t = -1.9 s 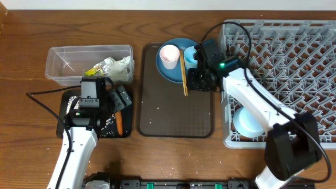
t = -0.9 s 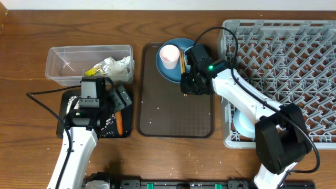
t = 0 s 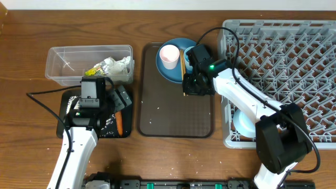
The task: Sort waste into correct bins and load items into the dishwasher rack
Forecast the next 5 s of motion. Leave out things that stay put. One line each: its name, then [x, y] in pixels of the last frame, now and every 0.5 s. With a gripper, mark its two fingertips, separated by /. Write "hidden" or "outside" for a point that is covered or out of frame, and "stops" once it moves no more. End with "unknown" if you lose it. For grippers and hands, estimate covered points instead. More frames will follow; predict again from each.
wooden chopstick: [184, 72] [185, 72] [185, 72] [186, 69] [187, 63] [199, 62] [219, 65] [236, 68] hidden hidden hidden
robot's right gripper: [187, 90]/[191, 90] [187, 88]/[190, 89] [189, 89]/[189, 89] [189, 91]/[189, 91] [191, 86]/[191, 86] [218, 92]/[218, 92] [237, 92]/[237, 92] [238, 92]/[238, 92] [234, 95]/[237, 95] [226, 92]/[237, 93] [195, 80]/[202, 80]

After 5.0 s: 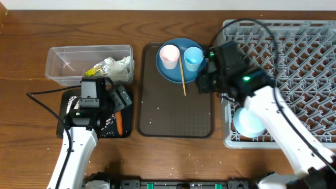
wooden chopstick: [182, 73] [182, 73] [182, 73] [181, 73] [179, 73] [177, 72] [197, 70] [221, 67] [232, 71] [233, 82] [233, 87]
pink cup: [170, 57] [170, 57] [170, 57] [169, 59] [168, 62] [167, 65] [170, 67] [173, 67] [176, 67] stops
robot's right gripper: [195, 80]/[202, 80] [183, 88]/[189, 88] [181, 91]/[187, 90] [181, 92]/[185, 91] [182, 94]/[183, 93] [184, 93]/[184, 93] [198, 86]/[198, 86] [231, 89]/[231, 89] [237, 93]/[237, 93] [239, 95]/[239, 95] [239, 94]/[244, 95]

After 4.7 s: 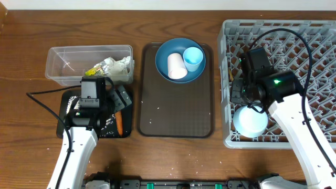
robot's left gripper: [105, 105]/[127, 93] [105, 105]/[127, 93] [105, 107]/[127, 95] [127, 95]/[148, 94] [161, 82]/[175, 91] [160, 73]/[175, 75] [159, 72]/[173, 81] [167, 68]/[178, 78] [168, 68]/[178, 77] [174, 67]/[176, 68] [173, 69]/[174, 70]
robot's right gripper: [238, 94]/[243, 95] [237, 94]/[246, 95] [227, 93]/[256, 96] stops

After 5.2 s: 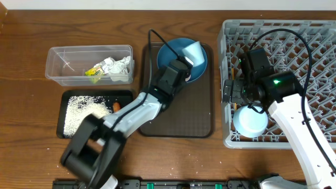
pink cup: [181, 73] [181, 85] [181, 97] [168, 78] [171, 80] [185, 86] [190, 88] [190, 87] [187, 89] stops
robot's left gripper: [171, 69]/[172, 69] [167, 78]/[168, 78] [169, 95]/[170, 96] [153, 80]/[153, 80] [156, 82]/[156, 82] [173, 90]/[173, 90] [174, 85]/[174, 85] stops
robot's right gripper: [227, 93]/[256, 97] [227, 93]/[256, 97] [227, 93]/[256, 97] [224, 89]/[252, 93] [214, 97]/[230, 92] [209, 115]/[219, 94] [205, 107]/[212, 86] [198, 102]/[198, 87] [196, 104]/[195, 90] stops

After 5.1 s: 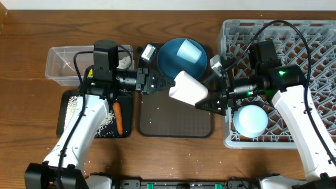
pink cup: [188, 89] [188, 88] [191, 85] [193, 81] [200, 79] [234, 79] [260, 80] [257, 81] [248, 82] [242, 86] [240, 86]
robot's left gripper: [175, 83]/[175, 83] [175, 83]/[175, 83] [175, 83]/[175, 83] [178, 89]/[178, 89] [170, 81]/[170, 80] [152, 77]/[160, 72] [141, 76]/[155, 69] stops
robot's right gripper: [196, 105]/[196, 90] [195, 100]/[195, 88] [199, 95]/[199, 84] [200, 88]/[202, 77] [204, 86]/[207, 77] [236, 79]/[247, 77] [262, 86]/[278, 88] [258, 87]/[273, 90] [244, 84]/[258, 84] [242, 86]/[257, 87] [238, 85]/[265, 87]

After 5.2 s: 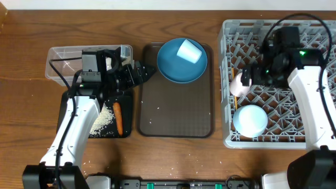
light blue cup: [190, 51] [190, 51] [190, 51] [190, 51] [190, 51] [189, 53] [186, 61] [183, 69] [181, 76] [181, 80] [181, 81]
dark blue plate: [182, 60] [182, 60] [182, 60] [182, 60] [182, 60] [182, 61] [182, 64] [181, 67] stops
robot's left gripper: [140, 76]/[155, 69] [140, 76]/[155, 69] [149, 70]/[159, 67] [151, 69]/[163, 65] [154, 72]/[166, 67] [158, 75]/[164, 72] [157, 81]/[160, 79] [155, 89]/[158, 88] [167, 63]/[179, 66] [166, 70]/[177, 72] [170, 77]/[180, 78]

